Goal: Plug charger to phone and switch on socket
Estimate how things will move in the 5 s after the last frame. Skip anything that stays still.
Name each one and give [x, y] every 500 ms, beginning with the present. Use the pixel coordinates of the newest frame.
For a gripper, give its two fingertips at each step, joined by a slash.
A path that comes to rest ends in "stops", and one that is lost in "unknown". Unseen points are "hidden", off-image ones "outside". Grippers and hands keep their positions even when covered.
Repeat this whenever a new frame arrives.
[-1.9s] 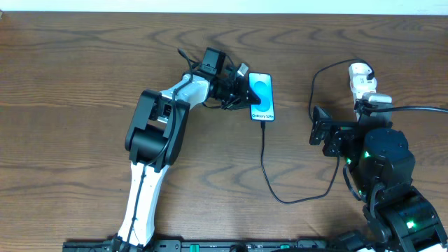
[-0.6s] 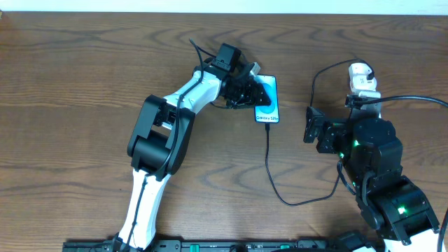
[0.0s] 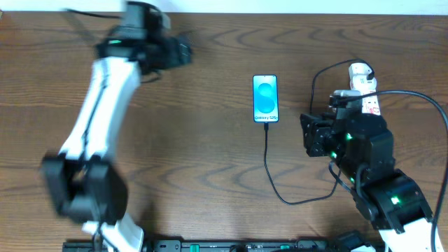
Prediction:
robot's left gripper: [162, 60]/[190, 52] [72, 99]/[116, 91] [77, 193]/[120, 179] [74, 218]/[119, 204] [78, 224]/[124, 216] stops
robot's right gripper: [306, 114]/[319, 114] [353, 115]/[353, 115] [385, 98]/[385, 98] [381, 94]/[381, 94] [377, 89]/[377, 89] [376, 92]/[376, 92] [372, 91]/[372, 91] [371, 92]/[371, 92] [371, 92]/[371, 92] [372, 89]/[372, 89] [375, 95]/[375, 95]

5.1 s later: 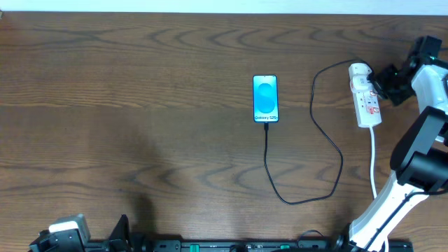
robot's left gripper: [79, 224]/[125, 216] [79, 224]/[125, 217] [79, 224]/[125, 216] [79, 224]/[125, 217] [79, 224]/[125, 217] [79, 224]/[125, 217] outside outside outside [72, 232]/[122, 234] [115, 147]/[151, 146]
robot's right gripper: [373, 91]/[373, 91] [374, 89]/[374, 89] [371, 91]/[371, 91] [370, 92]/[370, 92] [368, 93]/[368, 93] [447, 24]/[447, 24] [437, 20]/[437, 20] [427, 37]/[427, 37] [410, 39]/[411, 39] [411, 41]/[414, 41] [419, 50]/[424, 50]

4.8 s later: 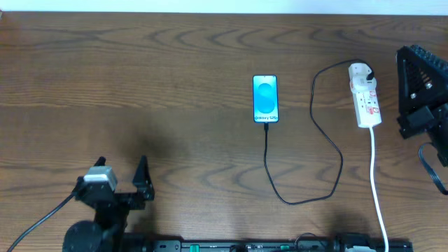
robot's left gripper: [105, 159]/[144, 159] [120, 145]/[153, 143] stops
robot's right gripper: [417, 48]/[422, 48] [426, 60]/[430, 59] [433, 70]/outside [366, 147]/[406, 161] [382, 155]/[423, 177] [337, 134]/[376, 133] [327, 143]/[363, 143] stops

